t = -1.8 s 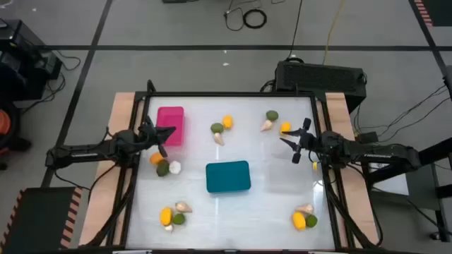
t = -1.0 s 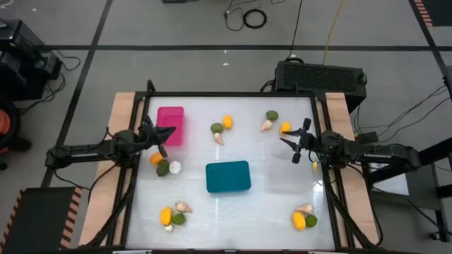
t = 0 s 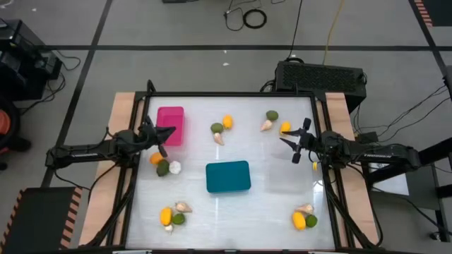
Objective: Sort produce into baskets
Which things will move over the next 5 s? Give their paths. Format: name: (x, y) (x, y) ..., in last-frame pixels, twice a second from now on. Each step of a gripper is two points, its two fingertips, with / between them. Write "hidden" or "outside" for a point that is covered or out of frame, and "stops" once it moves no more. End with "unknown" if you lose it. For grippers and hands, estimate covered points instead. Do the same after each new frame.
robot's left gripper: (176, 128)/(176, 128) (176, 128)/(176, 128) (176, 128)/(177, 128) (177, 130)/(177, 130) (178, 138)/(178, 139) (182, 147)/(182, 147) (184, 149)/(182, 160) (183, 162)/(179, 176) (182, 160)/(178, 174) (175, 160)/(171, 174) (174, 164)/(172, 170)
robot's right gripper: (279, 138)/(281, 133) (279, 138)/(281, 133) (279, 138)/(281, 133) (281, 132)/(282, 129) (284, 125)/(284, 121) (265, 127)/(266, 123) (236, 141)/(237, 135) (232, 141)/(233, 136) stops

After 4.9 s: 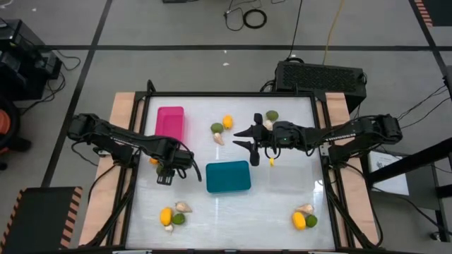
round white garlic bulb: hidden hidden hidden (169, 114) (171, 117) (174, 121) hidden (176, 123) stops
robot's left gripper: (174, 163)/(172, 171) (173, 163)/(172, 164) (177, 146)/(177, 146) (166, 117)/(166, 117) (162, 109)/(164, 114) (179, 111)/(181, 117) (208, 124)/(207, 131) (222, 134)/(219, 141) (222, 134)/(216, 143) (219, 136)/(216, 140) (205, 128)/(202, 134)

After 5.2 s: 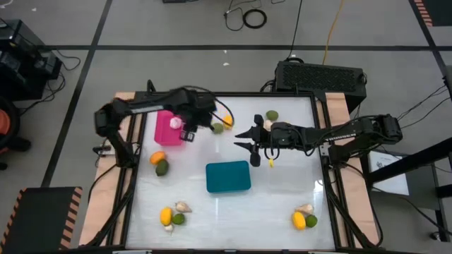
pointed beige garlic bulb: (267, 126) (267, 126) (267, 126) hidden hidden hidden hidden (267, 126) hidden (218, 118) (195, 123)
robot's left gripper: (194, 121)/(193, 127) (168, 126)/(169, 132) (166, 121)/(167, 131) (169, 128)/(172, 137) (189, 128)/(190, 140) (193, 126)/(194, 139) (194, 133)/(193, 145) (194, 134)/(193, 147) (190, 128)/(191, 140) (176, 108)/(183, 118) (146, 96)/(158, 100)
robot's right gripper: (234, 142)/(235, 137) (235, 144)/(236, 139) (235, 144)/(236, 139) (245, 132)/(248, 127) (257, 127)/(260, 123) (266, 115)/(273, 112) (263, 121)/(271, 120) (263, 126)/(271, 125) (261, 125)/(266, 124) (225, 112)/(230, 110) (190, 121)/(194, 118)

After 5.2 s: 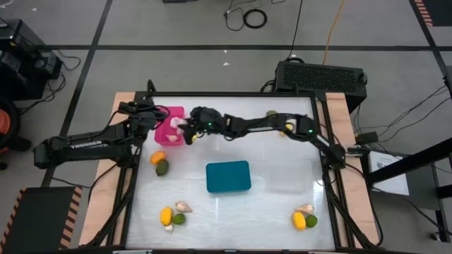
robot's left gripper: (139, 95)/(152, 99) (136, 95)/(149, 98) (142, 96)/(154, 100) (176, 107)/(183, 116) (183, 113)/(188, 124) (186, 117)/(190, 128) (194, 129)/(194, 141) stops
robot's right gripper: (178, 124)/(181, 120) (171, 131)/(176, 125) (182, 130)/(187, 121) (213, 138)/(219, 128) (245, 168)/(253, 158) (266, 205)/(276, 196) (298, 210)/(311, 209) (304, 207)/(317, 206) (301, 209)/(313, 207) stops

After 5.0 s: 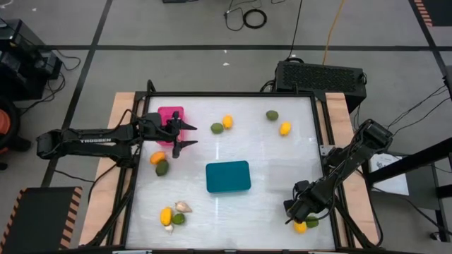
pointed beige garlic bulb: hidden hidden (254, 181) (229, 144) (193, 127) (179, 126) (171, 128) (167, 129) stops
robot's left gripper: (197, 129)/(198, 141) (195, 126)/(197, 138) (193, 123)/(196, 135) (178, 104)/(186, 114) (164, 93)/(174, 100) (165, 94)/(175, 101) (168, 96)/(177, 103) (171, 101)/(180, 109) (189, 144)/(187, 156) (185, 187)/(179, 200) (183, 199)/(177, 212)
robot's right gripper: (304, 210)/(310, 209) (290, 201)/(296, 199) (258, 185)/(262, 182) (225, 141)/(227, 136) (188, 128)/(190, 122) (169, 128)/(171, 123) (171, 131)/(175, 122) (200, 139)/(203, 129) (221, 169)/(221, 158) (216, 186)/(216, 173) (215, 187)/(217, 175)

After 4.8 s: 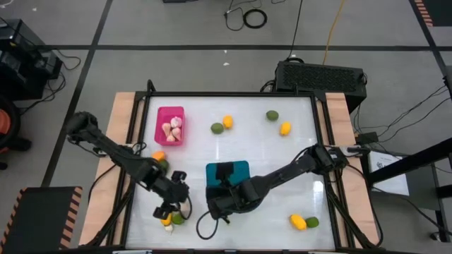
pointed beige garlic bulb: (183, 207) hidden hidden hidden hidden hidden (167, 119) hidden hidden (166, 118) (166, 118)
robot's left gripper: (184, 197)/(179, 210) (182, 199)/(177, 211) (183, 199)/(177, 210) (182, 201)/(178, 208) (180, 174)/(178, 181) (164, 124)/(167, 130) (159, 119)/(163, 124) (159, 116)/(166, 124) (178, 141)/(179, 151) (175, 207)/(168, 220) (166, 232)/(157, 243)
robot's right gripper: (213, 188)/(214, 175) (220, 196)/(222, 183) (216, 212)/(218, 199) (216, 213)/(219, 199) (216, 212)/(219, 199) (213, 205)/(217, 192) (215, 199)/(217, 186) (220, 171)/(220, 160) (232, 176)/(236, 165) (226, 179)/(231, 169) (223, 182)/(228, 172)

